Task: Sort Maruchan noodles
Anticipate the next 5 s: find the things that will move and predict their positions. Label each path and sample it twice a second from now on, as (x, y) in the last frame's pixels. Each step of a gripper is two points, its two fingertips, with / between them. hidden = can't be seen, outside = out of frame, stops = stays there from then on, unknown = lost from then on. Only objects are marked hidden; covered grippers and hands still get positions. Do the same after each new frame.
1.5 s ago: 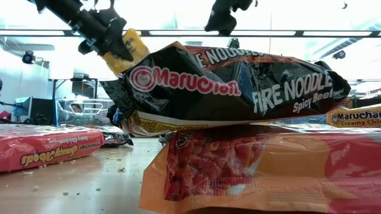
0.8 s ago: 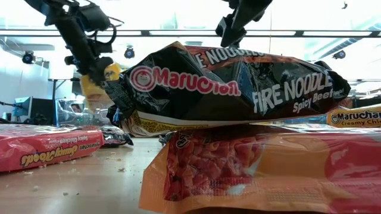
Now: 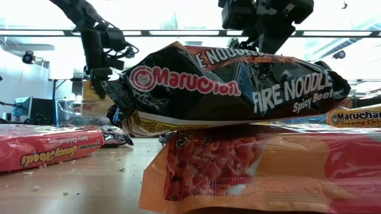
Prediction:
yellow noodle packet: (102, 99) (104, 104) (106, 109) (105, 111) (103, 112) (101, 112) (100, 113) (100, 115) (101, 116) stops
clear plastic bin: (95, 116) (95, 116) (95, 116) (94, 116) (88, 116) (89, 111) (86, 116) stops
robot's left gripper: (101, 98)/(102, 99) (104, 111)/(105, 111) (107, 111)/(109, 112) (101, 107)/(105, 111) (103, 109)/(107, 111) (101, 108)/(103, 110) (106, 106)/(109, 107) (98, 103)/(100, 105) (102, 104)/(104, 106) (107, 79)/(110, 78) (128, 59)/(129, 55)
robot's right gripper: (261, 65)/(247, 78) (260, 65)/(245, 77) (260, 65)/(245, 77) (260, 65)/(245, 77) (251, 62)/(236, 73) (239, 57)/(225, 68) (238, 57)/(224, 68) (237, 56)/(224, 67) (235, 55)/(222, 66) (229, 52)/(217, 63) (224, 47)/(223, 66)

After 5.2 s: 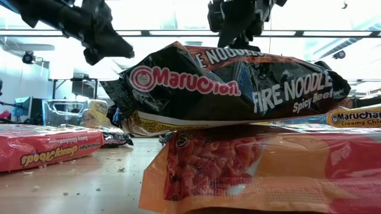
black Fire Noodle packet: (225, 89) (225, 89) (225, 89) (225, 89) (225, 89) (225, 89) (226, 85) (224, 84) (231, 84) (237, 78) (236, 76)
orange and red ramen packet: (274, 170) (274, 170) (274, 170) (274, 170) (274, 170) (274, 170) (270, 168) (264, 166) (266, 163) (273, 161) (271, 161)
red Saucy Noods packet: (40, 147) (40, 147) (40, 147) (40, 147) (40, 147) (40, 147) (40, 147) (42, 150) (55, 147) stops
robot's left gripper: (132, 54)/(132, 50) (128, 50)/(127, 41) (115, 36)/(115, 18) (77, 36)/(77, 12) (64, 16)/outside (50, 75)/outside (112, 108)/(142, 51) (126, 116)/(161, 59) (154, 112)/(185, 55) (171, 87)/(198, 27) (168, 98)/(196, 43)
robot's right gripper: (222, 46)/(226, 66) (229, 39)/(236, 58) (232, 24)/(241, 51) (276, 24)/(280, 63) outside/(273, 46) (283, 37)/(274, 77) (274, 74)/(263, 107) (271, 84)/(260, 115) (266, 88)/(255, 115) (267, 88)/(255, 115) (263, 88)/(253, 115)

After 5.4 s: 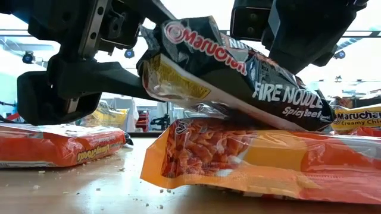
black Fire Noodle packet: (233, 79) (234, 84) (231, 84) (218, 54) (208, 51) (198, 70) (194, 94) (201, 112) (203, 116) (202, 119) (201, 119)
robot's left gripper: (170, 95)/(193, 49) (173, 86)/(189, 53) (177, 77)/(187, 54) (188, 41)/(195, 23) (185, 52)/(190, 46) (185, 72)/(188, 71) (181, 97)/(184, 97) (195, 114)/(197, 115) (195, 119)/(197, 120) (191, 119)/(194, 121) (192, 107)/(195, 110)
robot's right gripper: (264, 88)/(254, 115) (273, 74)/(260, 106) outside/(260, 29) outside/(266, 23) (270, 13)/(264, 39) (255, 60)/(256, 71) (242, 80)/(246, 83) (241, 88)/(247, 88) (230, 95)/(234, 96) (227, 109)/(232, 109) (214, 98)/(219, 99)

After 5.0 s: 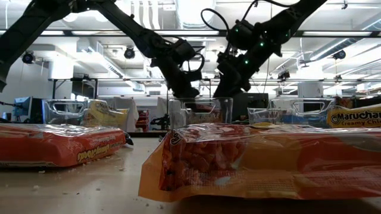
black Fire Noodle packet: (201, 119) (199, 122) (199, 125) (199, 129) (199, 130) (199, 130) (199, 130) (199, 130) (199, 130) hidden hidden
orange and red ramen packet: (266, 162) (266, 162) (266, 162) (266, 162) (266, 162) (266, 162) (266, 162) (266, 162) (266, 164) (266, 144) (267, 124)
robot's left gripper: (192, 107)/(195, 110) (183, 112)/(187, 114) (180, 102)/(185, 102) (182, 100)/(187, 99) (188, 87)/(190, 84) (177, 62)/(177, 47) (149, 71)/(153, 43) (163, 105)/(176, 70) (169, 140)/(188, 108) (176, 143)/(195, 110) (174, 151)/(193, 122)
robot's right gripper: (214, 98)/(219, 99) (215, 98)/(220, 99) (214, 98)/(219, 100) (217, 100)/(222, 102) (228, 94)/(231, 100) (245, 79)/(249, 93) (269, 69)/(286, 100) (352, 124)/(378, 162) (310, 128)/(327, 167) (255, 103)/(267, 145) (251, 76)/(259, 126)

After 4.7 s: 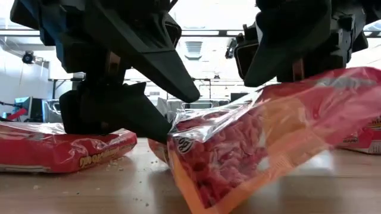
orange and red ramen packet: (267, 131) (267, 119) (261, 106) (256, 94) (257, 80) (269, 65) (280, 51) (286, 72) (291, 92) (289, 107) (286, 114)
red Saucy Noods packet: (62, 149) (64, 147) (67, 147) (69, 146) stops
clear plastic bin: hidden hidden hidden hidden (293, 118) (293, 118) (293, 118) (293, 118) (294, 118) (300, 118) (302, 118)
robot's left gripper: (174, 145)/(192, 112) (177, 150)/(195, 122) (188, 133)/(204, 102) (188, 90)/(200, 62) (154, 66)/(162, 46) (158, 63)/(168, 49) (160, 71)/(171, 59) (160, 68)/(172, 60) (161, 78)/(172, 74) (157, 83)/(169, 82) (156, 85)/(168, 85)
robot's right gripper: (251, 82)/(262, 131) (243, 81)/(253, 125) (246, 90)/(252, 124) (249, 97)/(251, 117) (247, 53)/(248, 71) (260, 45)/(262, 51) (283, 47)/(285, 48) (295, 64)/(296, 62) (296, 90)/(295, 88) (297, 104)/(294, 102) (290, 114)/(286, 112)

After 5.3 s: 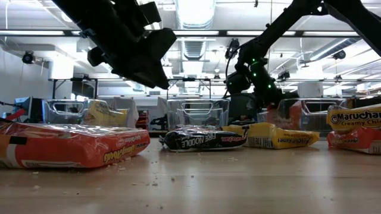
orange and red ramen packet: (283, 116) (281, 116) (278, 117) (276, 120) stops
robot's left gripper: (155, 87)/(166, 87) (154, 88)/(165, 89) (153, 89)/(164, 91) (153, 89)/(164, 91) (160, 91)/(173, 90) (166, 80)/(180, 70) (128, 85)/(136, 68) (167, 105)/(178, 99) (161, 134)/(173, 129) (158, 143)/(172, 135) (157, 133)/(171, 123)
robot's right gripper: (288, 116)/(284, 114) (286, 120)/(279, 119) (283, 115)/(275, 113) (273, 103)/(267, 98) (259, 73)/(264, 76) (278, 46)/(284, 56) (284, 8)/(285, 41) (259, 72)/(268, 89) (254, 98)/(265, 111) (237, 114)/(248, 127) (235, 143)/(245, 151)

